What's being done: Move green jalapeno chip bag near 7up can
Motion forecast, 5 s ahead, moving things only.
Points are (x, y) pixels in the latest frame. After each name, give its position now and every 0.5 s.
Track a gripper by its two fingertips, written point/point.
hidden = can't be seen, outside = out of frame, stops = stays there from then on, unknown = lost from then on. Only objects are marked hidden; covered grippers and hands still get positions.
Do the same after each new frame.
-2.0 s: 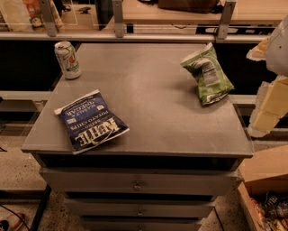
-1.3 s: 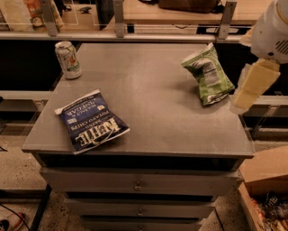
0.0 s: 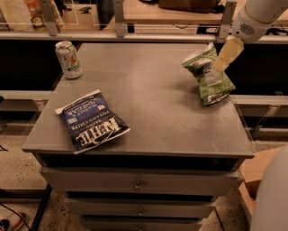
robot gripper: (213, 74)/(219, 58) (215, 73)/(220, 61) (217, 73)/(221, 62) (218, 73)/(222, 63) (216, 74)/(220, 63) (209, 79)/(214, 66) (202, 84)/(209, 69) (201, 89)/(208, 73) (201, 90)/(207, 76) (202, 90)/(207, 79) (202, 90)/(206, 82)

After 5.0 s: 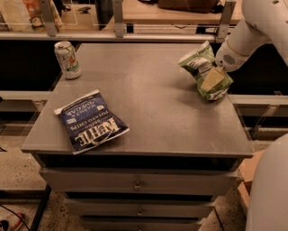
green jalapeno chip bag: (207, 72) (193, 69) (177, 65) (162, 63) (148, 64) (143, 62) (141, 61) (136, 56) (130, 51) (121, 54) (112, 58)
robot gripper: (202, 90)/(206, 82) (190, 87)/(193, 79) (175, 83)/(178, 75) (160, 81)/(164, 73) (148, 81)/(151, 73) (144, 79)/(147, 71) (142, 79)/(145, 71) (137, 74)/(140, 67) (131, 70)/(134, 62) (122, 73)/(126, 65) (114, 76)/(117, 68)

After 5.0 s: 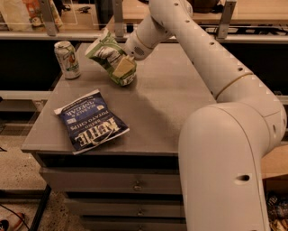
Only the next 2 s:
green jalapeno chip bag: (112, 58) (106, 60) (99, 61) (97, 62) (94, 63)
robot gripper: (114, 76)/(117, 68) (108, 78)/(111, 70) (103, 79)/(106, 71) (100, 80)/(103, 72) (98, 81)/(100, 73)

